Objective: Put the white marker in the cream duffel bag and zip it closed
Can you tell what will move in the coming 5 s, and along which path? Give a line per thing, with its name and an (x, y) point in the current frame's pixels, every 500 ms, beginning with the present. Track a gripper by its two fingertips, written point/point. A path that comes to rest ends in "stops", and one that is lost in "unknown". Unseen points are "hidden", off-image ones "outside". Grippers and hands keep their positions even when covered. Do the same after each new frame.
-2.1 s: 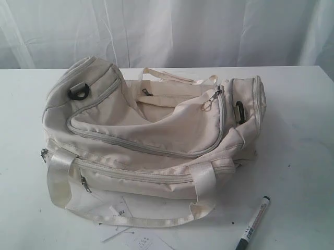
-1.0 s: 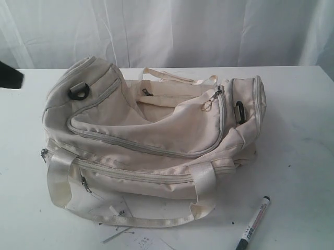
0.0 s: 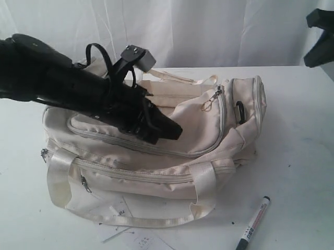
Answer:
cream duffel bag: (152, 134) (152, 134) (152, 134) (152, 134) (152, 134) (152, 134) (152, 136) (152, 137) (156, 135) (164, 129) (173, 126)
robot's left gripper: (143, 93)/(147, 95) (162, 53)/(180, 56) (180, 63)/(196, 76) (184, 62)/(193, 71) (181, 73)/(183, 74) (181, 67)/(182, 69) (181, 68)/(182, 70) (181, 68)/(182, 70) (183, 80)/(183, 82) (183, 95)/(183, 97) (154, 88)/(155, 89)
robot's right gripper: (312, 65)/(312, 65) (234, 52)/(247, 56) (229, 66)/(243, 69) (229, 71)/(242, 74) (227, 65)/(241, 68) (216, 60)/(229, 66) (207, 95)/(223, 97) (213, 98)/(219, 98) (218, 85)/(224, 85) (231, 72)/(237, 72) (236, 72)/(243, 72)

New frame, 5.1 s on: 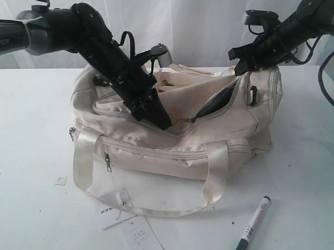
robot's left gripper: (151, 88)/(152, 89) (143, 98)/(144, 100) (149, 94)/(150, 95) (157, 87)/(158, 88) (161, 82)/(162, 83) (161, 85)/(162, 86) (160, 87)/(161, 88) (160, 85)/(161, 86) (160, 84)/(161, 85) (100, 78)/(102, 78) (72, 74)/(73, 74)
robot's right gripper: (235, 73)/(241, 73) (232, 79)/(238, 79) (231, 74)/(244, 69) (243, 61)/(256, 56) (237, 121)/(241, 112) (223, 146)/(228, 117) (207, 133)/(211, 102) (199, 140)/(201, 109) (206, 138)/(206, 134) (207, 139)/(207, 137) (208, 140)/(208, 138)

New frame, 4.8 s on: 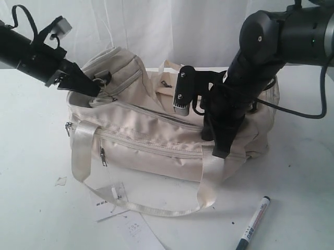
robot's left gripper: (71, 71)/(73, 70) (63, 63)/(64, 63) (61, 61)/(62, 61) (61, 61)/(62, 61) (61, 62)/(62, 62) (61, 62)/(62, 62) (54, 70)/(56, 70) (49, 56)/(51, 56) (51, 45)/(53, 46) (42, 38)/(63, 40) (75, 79)/(80, 90)
robot's right gripper: (207, 139)/(207, 137) (205, 139)/(206, 130) (181, 131)/(191, 106) (138, 103)/(156, 83) (126, 119)/(142, 99) (134, 115)/(135, 114) (151, 119)/(151, 119) (153, 123)/(153, 122) (151, 120)/(152, 120) (154, 125)/(155, 125) (155, 127)/(156, 127)

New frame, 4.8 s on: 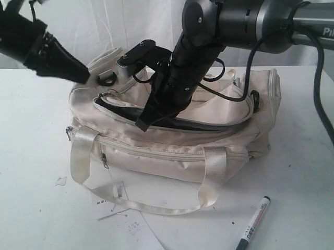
robot's left gripper: (54, 50)/(63, 55) (104, 97)/(104, 116) (98, 83)/(102, 103) (92, 70)/(102, 97) (95, 107)/(95, 109) (92, 110)/(93, 112) (92, 109)/(93, 111) (92, 108)/(93, 110) (92, 111)/(93, 113) (92, 118)/(93, 120) (96, 118)/(96, 120)
robot's right gripper: (154, 124)/(154, 123) (162, 135)/(163, 134) (161, 134)/(162, 134) (160, 131)/(160, 131) (155, 120)/(156, 119) (155, 73)/(156, 73) (195, 54)/(196, 53) (203, 44)/(203, 44) (223, 55)/(223, 55) (229, 55)/(230, 55) (222, 68)/(222, 68)

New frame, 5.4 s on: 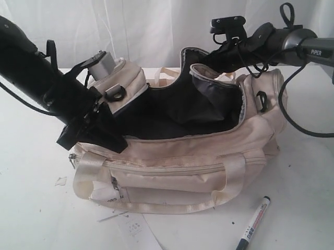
robot's left gripper: (105, 111)/(107, 119) (111, 88)/(121, 104) (102, 49)/(116, 64) (35, 26)/(36, 27) outside outside outside outside outside outside outside
robot's right gripper: (207, 66)/(214, 66) (200, 64)/(219, 62) (209, 58)/(228, 51) (281, 52)/(281, 52) (320, 18)/(320, 18) outside (324, 187)/(324, 187) (262, 205)/(263, 205) (257, 211)/(257, 211) (256, 239)/(249, 220) outside/(244, 227)

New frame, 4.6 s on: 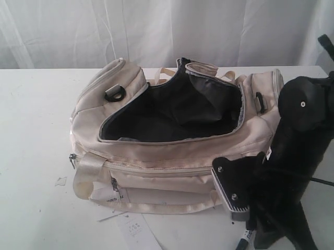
white marker with black cap: (254, 224) hidden hidden (265, 239) (266, 241) (267, 243) (267, 243) (254, 197) (231, 112) (201, 72) (183, 105)
robot's right gripper: (260, 249)/(251, 229) outside/(244, 227) outside/(245, 234) (253, 249)/(248, 241) outside/(249, 243) outside/(248, 241) outside/(248, 243) (247, 229)/(244, 219) (225, 150)/(228, 140) (191, 50)/(198, 47) (171, 81)/(178, 79)

